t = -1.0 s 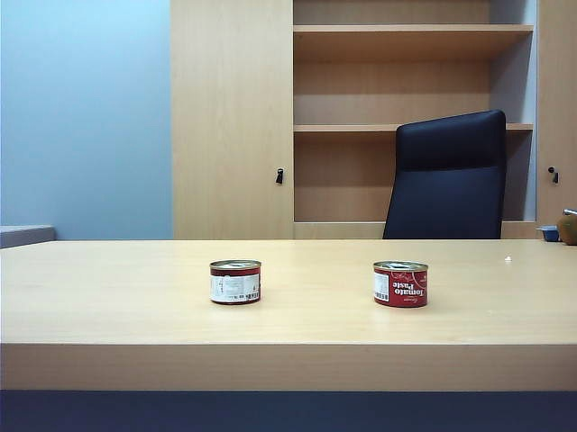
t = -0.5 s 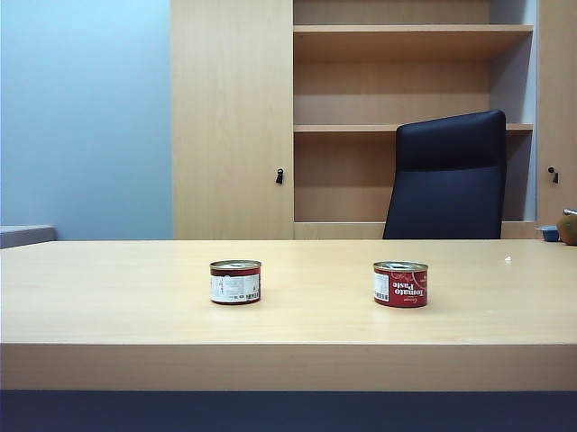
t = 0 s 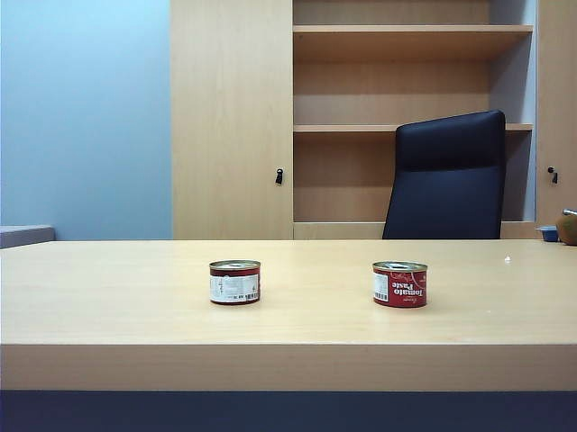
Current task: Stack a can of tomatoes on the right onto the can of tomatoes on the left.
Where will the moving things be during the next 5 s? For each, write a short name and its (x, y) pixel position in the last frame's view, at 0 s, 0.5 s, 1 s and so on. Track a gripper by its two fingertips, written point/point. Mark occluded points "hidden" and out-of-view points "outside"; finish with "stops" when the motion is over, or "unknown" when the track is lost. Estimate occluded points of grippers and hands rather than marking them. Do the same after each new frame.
red tomato paste can: (400, 284) (400, 284) (401, 284) (399, 279) (324, 211) (232, 235) (233, 244) (237, 247) stops
robot's left gripper: outside (71, 57)/(71, 57) (60, 93)/(60, 93) (59, 93)/(59, 93) (59, 93)/(59, 93) (50, 100)/(50, 100) (48, 102)/(48, 102) (48, 102)/(48, 102) (59, 68)/(59, 68) (40, 32)/(40, 32) outside
robot's right gripper: outside (407, 82)/(452, 85) (363, 271)/(413, 266) (382, 281)/(417, 278) (317, 211)/(349, 213) (210, 226)/(247, 226) (210, 231)/(249, 229) (205, 235)/(261, 233) (250, 43)/(252, 43) outside outside

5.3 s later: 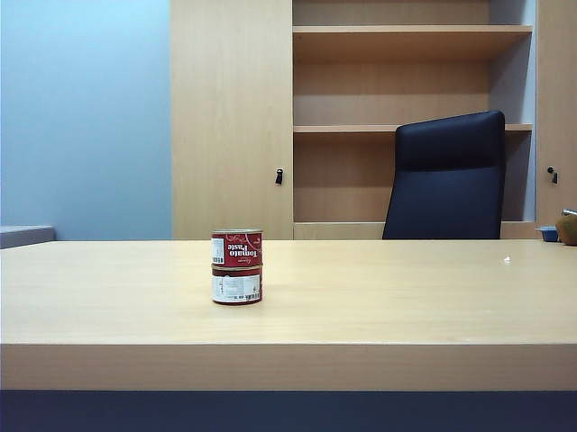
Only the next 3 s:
robot's right gripper: outside outside (537, 35)/(544, 42) (543, 191)/(550, 193) outside outside outside

